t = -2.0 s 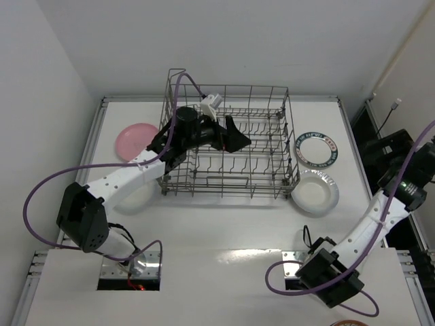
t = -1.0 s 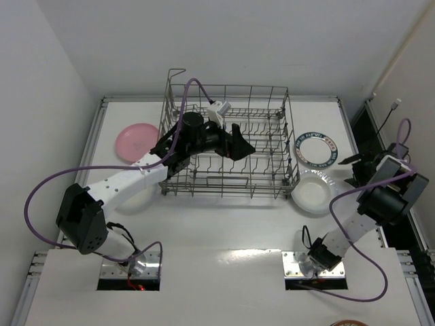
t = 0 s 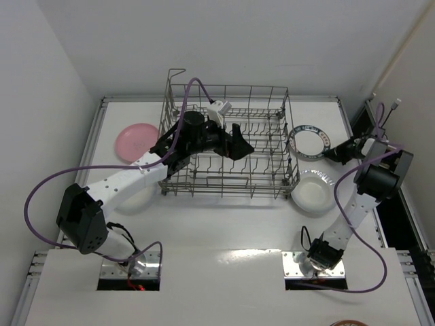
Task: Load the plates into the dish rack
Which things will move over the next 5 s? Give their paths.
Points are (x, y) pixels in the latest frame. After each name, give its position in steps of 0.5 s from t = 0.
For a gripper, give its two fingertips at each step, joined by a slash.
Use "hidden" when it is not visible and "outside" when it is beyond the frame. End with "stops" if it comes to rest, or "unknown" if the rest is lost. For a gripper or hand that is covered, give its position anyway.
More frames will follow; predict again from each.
green-rimmed plate with lettering: (309, 143) (327, 141) (333, 128) (306, 129) (293, 136) (283, 142) (273, 154) stops
robot's right gripper: (325, 154)/(325, 154) (343, 149)/(343, 149) (355, 135)/(355, 135) (312, 136)/(312, 136) (307, 137)/(307, 137) (295, 135)/(295, 135) (281, 144)/(284, 144) (294, 143)/(317, 147) (332, 175)/(354, 192) (317, 193)/(328, 212) (316, 199)/(317, 202)

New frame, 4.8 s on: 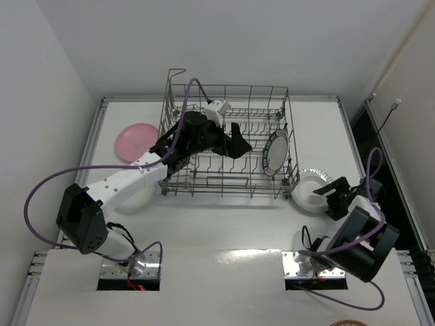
white deep plate: (314, 191) (321, 186) (342, 170) (331, 142) (296, 131) (277, 132) (270, 136) (265, 140) (265, 146) (262, 147) hidden
robot's left gripper: (233, 140)/(251, 147) (233, 140)/(251, 147) (232, 140)/(250, 147) (232, 139)/(250, 146) (232, 140)/(250, 146) (232, 140)/(250, 146) (231, 141)/(249, 147) (233, 140)/(251, 146) (230, 143)/(248, 149) (225, 149)/(244, 155) (218, 143)/(239, 151)
robot's right gripper: (314, 192)/(321, 206) (323, 195)/(323, 196) (347, 184)/(348, 185) (351, 155)/(352, 155) (310, 140)/(311, 140) (291, 135)/(292, 136) (272, 139)/(273, 140) (282, 139)/(284, 139) (278, 147)/(279, 147) (264, 151)/(270, 153) (256, 152)/(278, 156)

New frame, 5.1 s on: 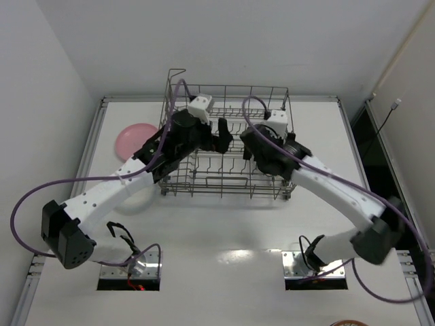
pink plate: (137, 143) (137, 143) (138, 143) (139, 143) (138, 143) (138, 145) (136, 145) (132, 139) (122, 92) (180, 63) (236, 108)
robot's left gripper: (208, 129)/(231, 136) (129, 123)/(153, 112) (141, 118)/(162, 113) (142, 137)/(163, 133) (140, 140)/(162, 138) (142, 144)/(162, 142) (144, 146)/(162, 144) (152, 144)/(152, 144) (135, 83)/(135, 83) (191, 66)/(191, 66) (256, 114)/(256, 114)
robot's right gripper: (255, 149)/(279, 154) (264, 162)/(290, 162) (274, 166)/(301, 166) (274, 164)/(300, 164) (275, 164)/(300, 164) (276, 164)/(301, 164) (274, 164)/(300, 164) (275, 164)/(300, 164) (277, 164)/(302, 165) (288, 163)/(313, 167) (297, 164)/(323, 171)

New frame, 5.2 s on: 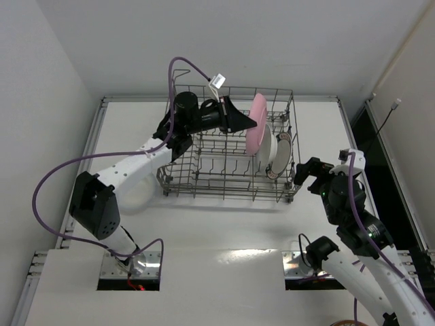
pink plate: (256, 124) (255, 135) (255, 146) (256, 153) stops
white deep plate: (133, 191) (133, 191) (133, 191) (133, 191) (133, 191) (133, 191) (133, 191) (134, 190) (139, 179) (143, 166) (143, 168)
robot's left gripper: (256, 123)/(256, 123) (256, 131)/(256, 131) (253, 141)/(258, 139) (216, 79)/(235, 83) (121, 134)/(145, 120) (131, 186)/(149, 170) (140, 195)/(158, 180) (152, 182)/(153, 180) (151, 164)/(154, 162) (144, 141)/(144, 141) (144, 167)/(151, 163)
robot's right gripper: (299, 164)/(324, 171) (299, 164)/(324, 171) (299, 165)/(324, 171) (298, 164)/(323, 171) (290, 166)/(314, 171) (292, 166)/(317, 172) (296, 167)/(321, 173) (297, 168)/(322, 175) stops

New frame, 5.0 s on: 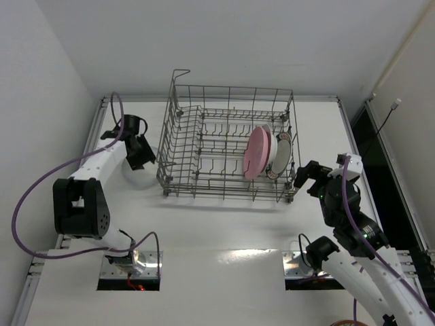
green-rimmed plate with lettering: (279, 156) (279, 156) (283, 155) (285, 154) stops
white deep plate: (143, 168) (141, 167) (144, 167) (145, 170) (143, 168) (141, 165) (141, 165) (143, 167) (146, 166) (153, 157) (154, 149)
grey wire dish rack: (230, 145) (230, 145) (234, 145) (236, 145) stops
robot's left gripper: (144, 167)/(151, 164) (139, 180)/(157, 175) (143, 183)/(162, 181) (143, 185)/(162, 184) (141, 183)/(160, 182) (140, 175)/(159, 174) (143, 175)/(162, 175) (150, 177)/(159, 177) (149, 173)/(152, 173) (153, 142)/(153, 142) (150, 145)/(150, 145)

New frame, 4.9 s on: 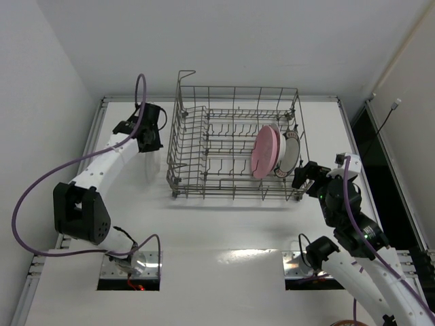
white deep plate: (152, 160) (160, 100) (243, 130) (247, 146) (250, 146) (255, 144) (258, 147) (253, 152) (249, 154) stops
robot's left gripper: (152, 148)/(152, 148) (152, 92)/(152, 92) (241, 113)/(241, 113) (248, 130)/(248, 130) (251, 130)/(251, 130) (258, 130)/(258, 130) (256, 133)/(256, 133) (255, 136)/(255, 136) (236, 133)/(247, 130) (231, 127)/(250, 125) unknown
robot's right gripper: (297, 168)/(322, 175) (294, 168)/(319, 174) (294, 168)/(318, 175) (294, 168)/(319, 174) (293, 168)/(318, 174) (292, 168)/(317, 174) (293, 168)/(317, 174) (293, 169)/(317, 175) (296, 168)/(322, 174) (299, 159)/(327, 164) unknown

